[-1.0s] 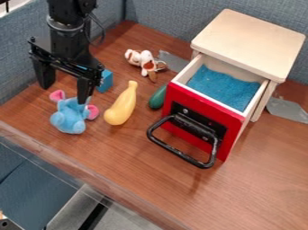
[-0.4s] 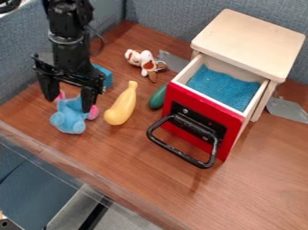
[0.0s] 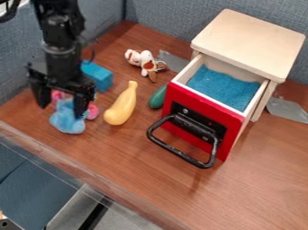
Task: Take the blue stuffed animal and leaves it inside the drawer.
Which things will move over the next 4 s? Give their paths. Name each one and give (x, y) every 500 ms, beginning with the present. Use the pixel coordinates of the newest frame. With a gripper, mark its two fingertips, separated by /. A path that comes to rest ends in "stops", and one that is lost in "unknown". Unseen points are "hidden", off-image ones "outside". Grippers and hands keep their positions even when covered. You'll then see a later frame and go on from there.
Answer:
blue stuffed animal: (72, 111) (76, 97) (80, 83) (83, 70) (128, 61) (184, 57) (195, 59) (208, 66) (220, 73)
black robot gripper: (43, 107)/(78, 118) (50, 94)/(78, 103) (57, 80)/(78, 88) (65, 67)/(78, 73) (111, 57)/(122, 63) (165, 52)/(176, 58) (177, 53)/(189, 60) (189, 58)/(205, 66) (202, 62)/(221, 72)

